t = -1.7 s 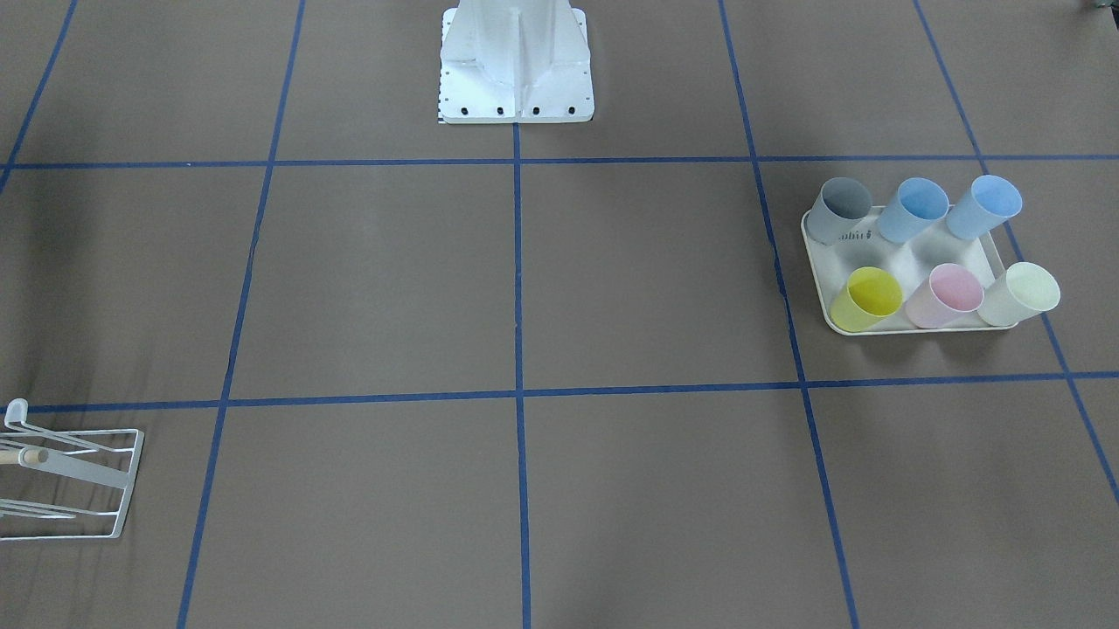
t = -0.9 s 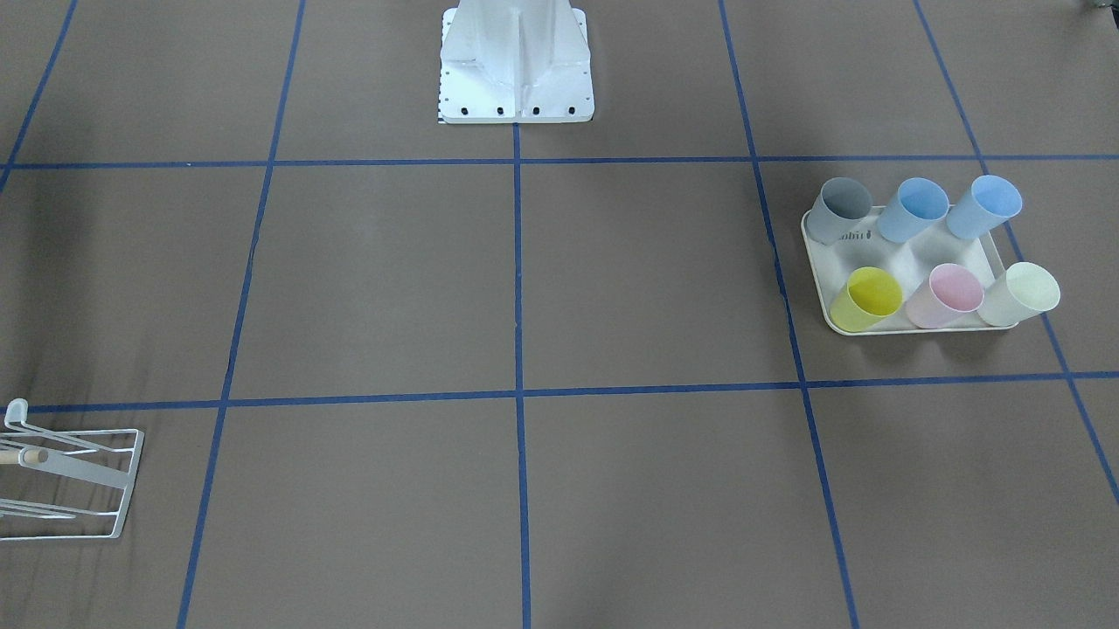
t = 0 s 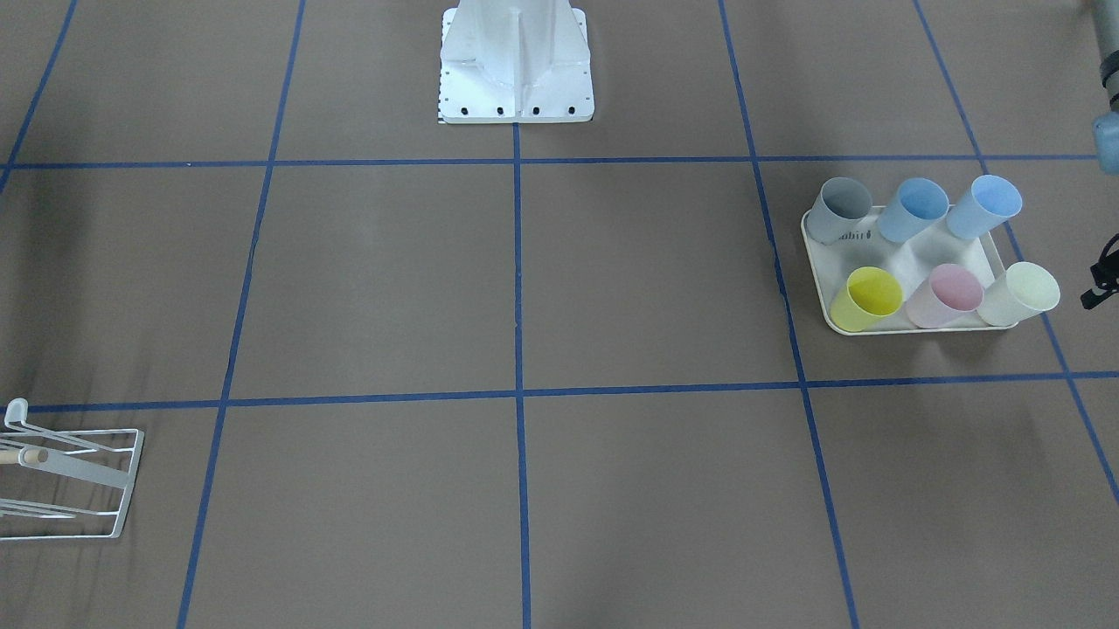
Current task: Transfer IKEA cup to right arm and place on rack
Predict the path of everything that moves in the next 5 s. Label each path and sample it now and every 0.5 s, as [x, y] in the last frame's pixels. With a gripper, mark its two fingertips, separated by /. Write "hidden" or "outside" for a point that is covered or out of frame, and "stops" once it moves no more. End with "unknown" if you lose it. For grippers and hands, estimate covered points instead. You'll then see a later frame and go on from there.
white cup: [1019, 294] [1019, 294] [1018, 293] [1016, 291] [1015, 289] [1064, 291] [1081, 267] [1074, 237] [921, 212] [768, 187] [680, 164]
robot's left gripper: outside/[1085, 304] outside/[1062, 297] [1105, 306]/[1047, 293] [1083, 302]/[1033, 289] [1044, 296]/[1042, 295] [1091, 294]/[1089, 293] outside outside [1011, 199]/[1010, 198] [828, 198]/[827, 197] [657, 171]/[656, 170]
robot's right gripper: outside outside outside outside outside outside outside outside outside [92, 274]/[32, 291] [272, 261]/[217, 284]

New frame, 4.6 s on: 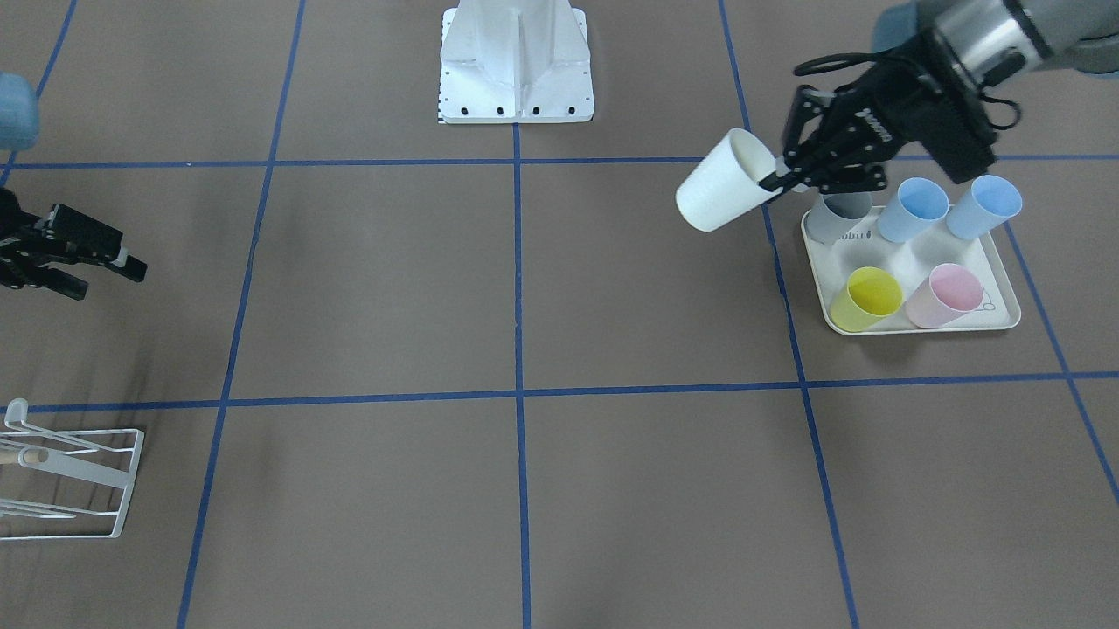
white cup: [726, 180] [663, 159] [600, 137] [556, 108] [543, 65] [534, 45] [526, 37] [519, 30] [519, 28] [519, 27] [511, 38]
robot's left gripper: [765, 195]/[764, 194] [638, 168]/[637, 167] [599, 155]/[598, 154] [592, 132]/[591, 130] [575, 89]/[575, 88] [555, 61]/[555, 59] [549, 54]/[549, 53] [546, 52]/[546, 51] [546, 57]/[545, 41] [554, 72]/[552, 18] [569, 82]/[567, 26]
robot's right gripper: [140, 274]/[83, 292] [319, 253]/[265, 278] [437, 190]/[399, 227] [461, 96]/[451, 146] [487, 22]/[492, 83] [496, 0]/[506, 64] outside/[508, 63] outside/[510, 58] outside/[511, 51] stops

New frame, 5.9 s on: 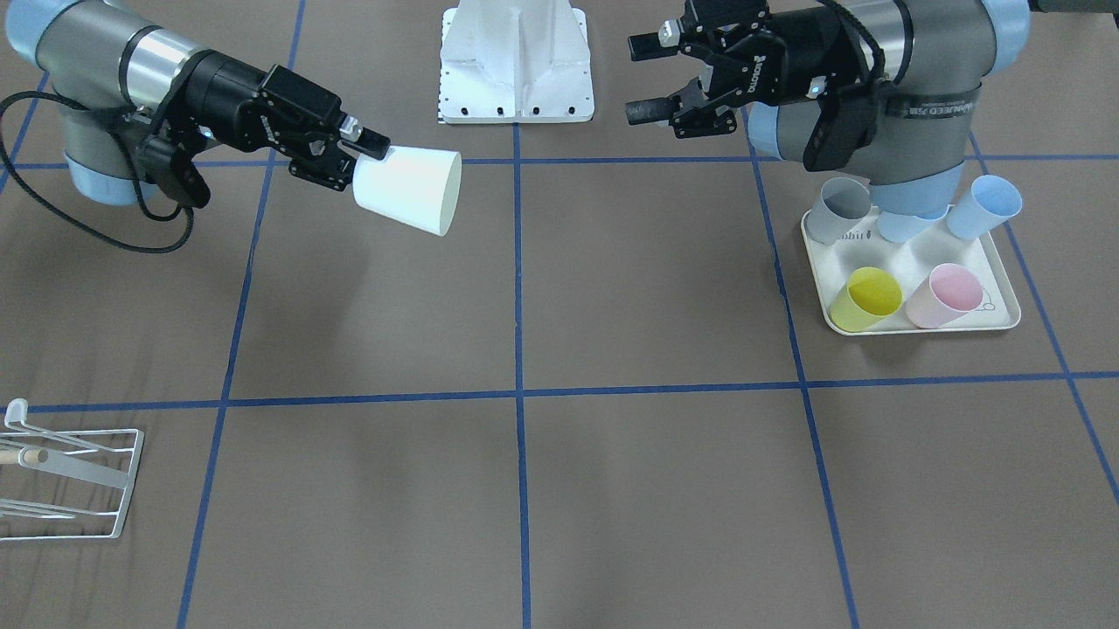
white cup: [409, 189] [263, 296] [122, 289] [31, 304] [15, 352] [0, 397] [0, 402] [1, 405] [5, 405] [16, 409] [32, 415]
robot's left gripper: [627, 113]/[630, 52] [656, 167]/[652, 95] [668, 189]/[660, 120] [680, 196]/[672, 132] [688, 200]/[681, 139] [687, 200]/[680, 139] [685, 198]/[678, 136] [685, 197]/[678, 135] [685, 197]/[678, 134] [687, 199]/[679, 137] [739, 246]/[719, 186]
robot's right gripper: [388, 152]/[391, 184] [254, 268]/[236, 290] [121, 259]/[70, 265] [13, 262]/outside outside outside outside outside [6, 381]/outside [29, 390]/outside [44, 387]/outside

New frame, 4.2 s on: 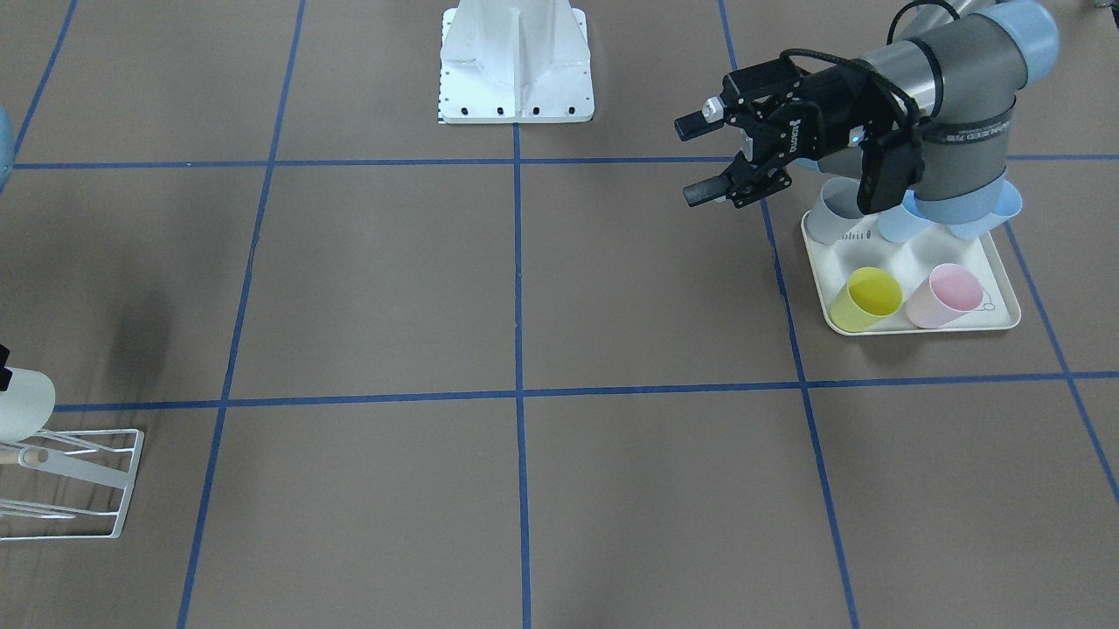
white cup: [7, 405] [22, 411] [38, 417] [47, 421] stops
robot's left gripper: [686, 197]/[678, 135] [697, 209]/[686, 147] [787, 276]/[758, 220] [964, 332]/[906, 287] [1075, 332]/[999, 304] [1087, 269]/[1018, 248] [1083, 227]/[1022, 210] [1077, 224]/[1020, 211] [1061, 222]/[1014, 211] [1043, 215]/[1000, 203] [1024, 214]/[990, 204]
robot's right gripper: [19, 384]/outside [36, 391]/outside [51, 379]/outside [113, 332]/[33, 330] [167, 316]/[91, 315] [178, 315]/[102, 315] [188, 313]/[112, 312] [196, 312]/[122, 310] stops

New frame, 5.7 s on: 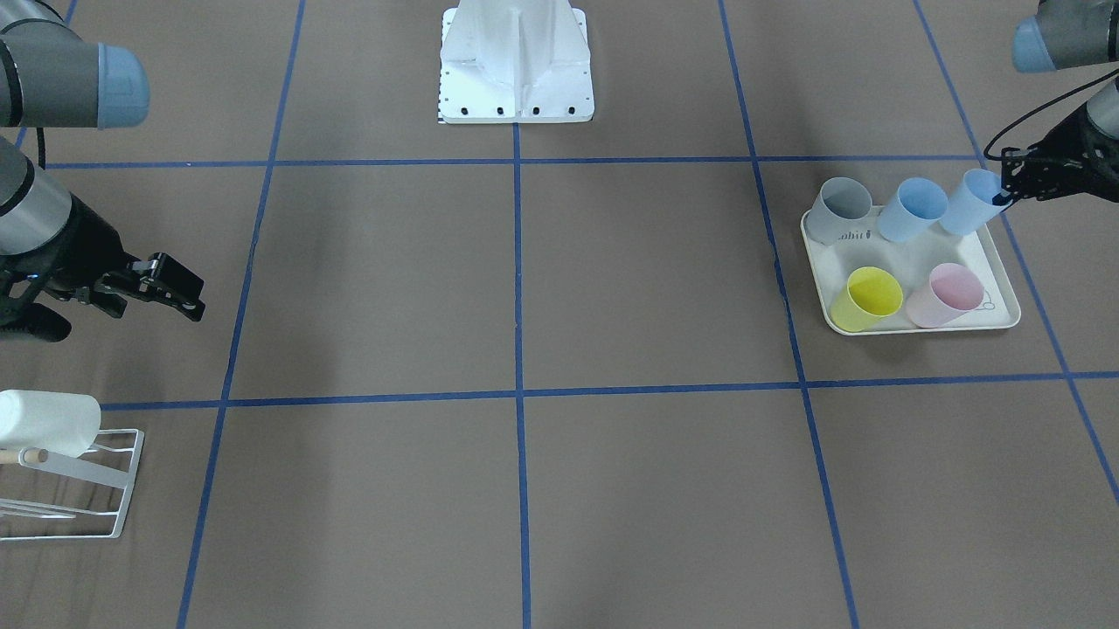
light blue cup: [974, 201] [1019, 213] [1064, 225] [910, 198] [751, 170] [601, 140] [571, 99] [541, 57] [507, 27] [485, 18] [474, 17]
robot's left gripper: [998, 207]/[997, 206] [1061, 210]/[1060, 209] [1082, 239]/[1081, 238] [912, 251]/[910, 250] [698, 197]/[697, 196] [611, 153]/[611, 151] [581, 126]/[581, 125] [549, 65]/[549, 64] [516, 28]/[516, 27] [493, 24]/[493, 23] [483, 20]/[483, 19]
robot's right gripper: [198, 313]/[124, 311] [199, 313]/[125, 311] [239, 308]/[166, 307] [310, 295]/[246, 295] [364, 251]/[313, 261] [395, 165]/[363, 194] [413, 71]/[397, 123] [435, 12]/[438, 74] outside/[451, 53] outside/[457, 45] outside/[463, 42]

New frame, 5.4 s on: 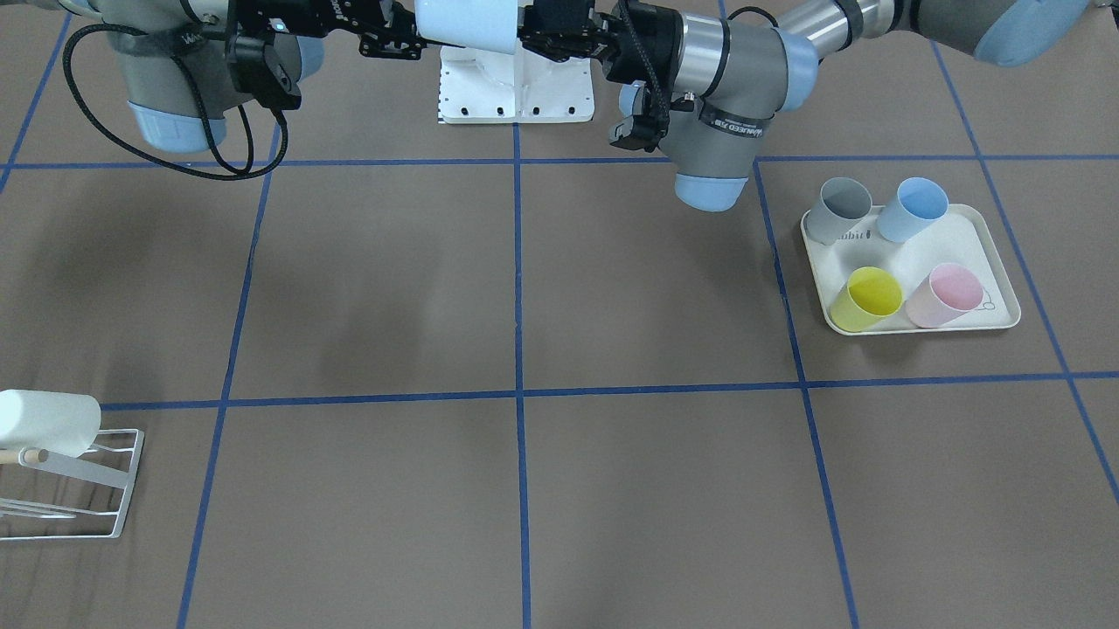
light blue cup: [467, 16] [463, 19] [446, 54] [382, 181] [239, 294] hidden hidden hidden hidden hidden hidden
robot's left gripper: [481, 16]/[482, 15] [487, 24]/[491, 8] [549, 86]/[563, 54] [636, 173]/[642, 129] [724, 265]/[712, 219] [879, 321]/[852, 278] [999, 331]/[961, 292] [1004, 308]/[966, 268] stops
robot's right gripper: outside/[467, 38] outside/[466, 36] [440, 54]/[443, 95] [379, 180]/[366, 209] [258, 281]/[224, 299] [82, 312]/[21, 320] outside outside outside outside outside

